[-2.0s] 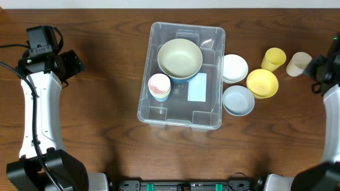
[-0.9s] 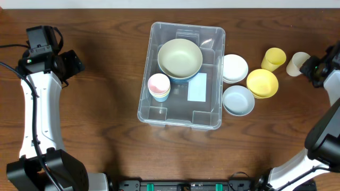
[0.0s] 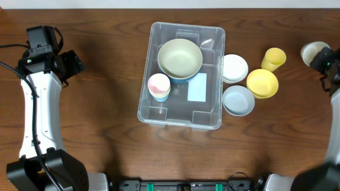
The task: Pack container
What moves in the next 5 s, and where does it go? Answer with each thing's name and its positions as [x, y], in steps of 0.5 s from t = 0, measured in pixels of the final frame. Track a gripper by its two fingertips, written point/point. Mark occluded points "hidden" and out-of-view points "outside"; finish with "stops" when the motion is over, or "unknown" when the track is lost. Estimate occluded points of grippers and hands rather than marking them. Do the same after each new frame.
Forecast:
cream cup: [315, 54] [231, 58] [178, 90] [165, 113] [163, 112] [169, 112] [182, 110] [188, 109] stops
robot's right gripper: [323, 56]/[323, 56] [223, 54]/[223, 54] [179, 87]/[179, 87] [171, 106]/[171, 106] [168, 108]/[174, 102] [170, 99]/[179, 91] [217, 77]/[230, 72] [203, 99]/[214, 92] [194, 106]/[203, 100] [191, 110]/[200, 105] [195, 107]/[203, 104]

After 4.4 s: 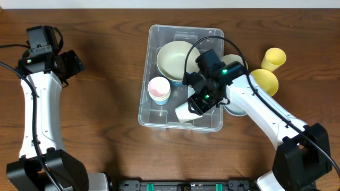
cream cup: [189, 111] [187, 111] [186, 111] [183, 110] [181, 108] [179, 107] [175, 105] [171, 102] stops
pink-topped cup stack: [159, 90] [159, 90] [159, 90] [159, 90] [159, 90] [159, 90] [159, 87] [158, 83] stops
robot's right gripper: [190, 111]/[198, 105] [195, 108]/[204, 104] [191, 110]/[199, 108] [194, 107]/[194, 107] [187, 107]/[193, 105] [184, 105]/[189, 103] [184, 108]/[190, 106] [184, 109]/[184, 109] [184, 109]/[184, 109] [193, 100]/[193, 100] [189, 96]/[189, 96]

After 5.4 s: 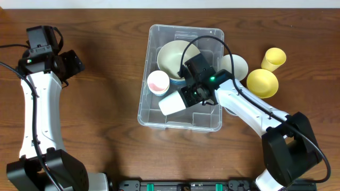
cream cup: [172, 104] [167, 106] [164, 107] [163, 105] [163, 104] [163, 104] [161, 104] [163, 101] [168, 100] [172, 100] [169, 98]
robot's right gripper: [185, 97]/[185, 97] [177, 101]/[177, 101] [175, 104]/[175, 104] [175, 106]/[178, 104] [170, 100]/[176, 97] [168, 104]/[173, 101] [167, 105]/[169, 104] [166, 106]/[166, 106] [179, 109]/[179, 109] [174, 109]/[174, 109] [169, 109]/[169, 109]

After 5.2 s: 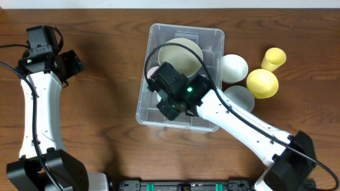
yellow cup: [274, 59] [274, 59] [274, 59] [274, 59] [274, 59] [274, 59] [273, 59] [273, 59] [265, 54] [227, 35] [160, 86]
robot's right gripper: [167, 105]/[167, 105] [165, 109]/[165, 109] [159, 114]/[166, 106] [148, 98]/[158, 88] [232, 41]/[250, 39] [284, 37]/[300, 42] [275, 51]/[289, 55] [277, 60]/[282, 62] [285, 55]/[285, 55] [229, 35]/[229, 35] [166, 81]/[166, 81]

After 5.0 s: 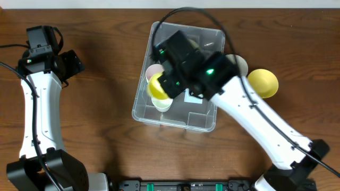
yellow cup: [160, 86] [158, 98] [161, 98] stops
yellow bowl: [262, 84] [262, 84] [262, 84] [262, 84] [262, 84] [262, 84] [262, 84] [262, 84] [263, 86] [227, 79] [196, 76]
robot's right gripper: [166, 81]/[166, 81] [166, 91]/[166, 91] [169, 89]/[169, 89] [164, 91]/[173, 84] [206, 66]/[218, 62] [282, 61]/[296, 65] [268, 86]/[282, 91] [274, 92]/[282, 95] [277, 91]/[277, 91] [271, 50]/[271, 50] [204, 73]/[204, 73]

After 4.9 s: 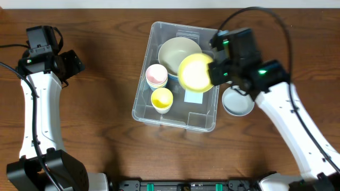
yellow bowl: [198, 73] [191, 91] [190, 99] stops
white bowl: hidden [234, 69] [234, 69] [234, 69] [233, 69] [237, 73] [248, 57] [207, 76] [194, 90] [191, 95] [190, 95]
robot's right gripper: [210, 68]/[210, 68] [197, 82]/[206, 78] [231, 61]/[250, 59] [266, 59]/[282, 62] [243, 72]/[255, 74] [246, 75]/[246, 75] [269, 49]/[269, 49] [214, 71]/[214, 71] [201, 82]/[211, 78] [225, 77]/[241, 75] [260, 89]/[274, 93]

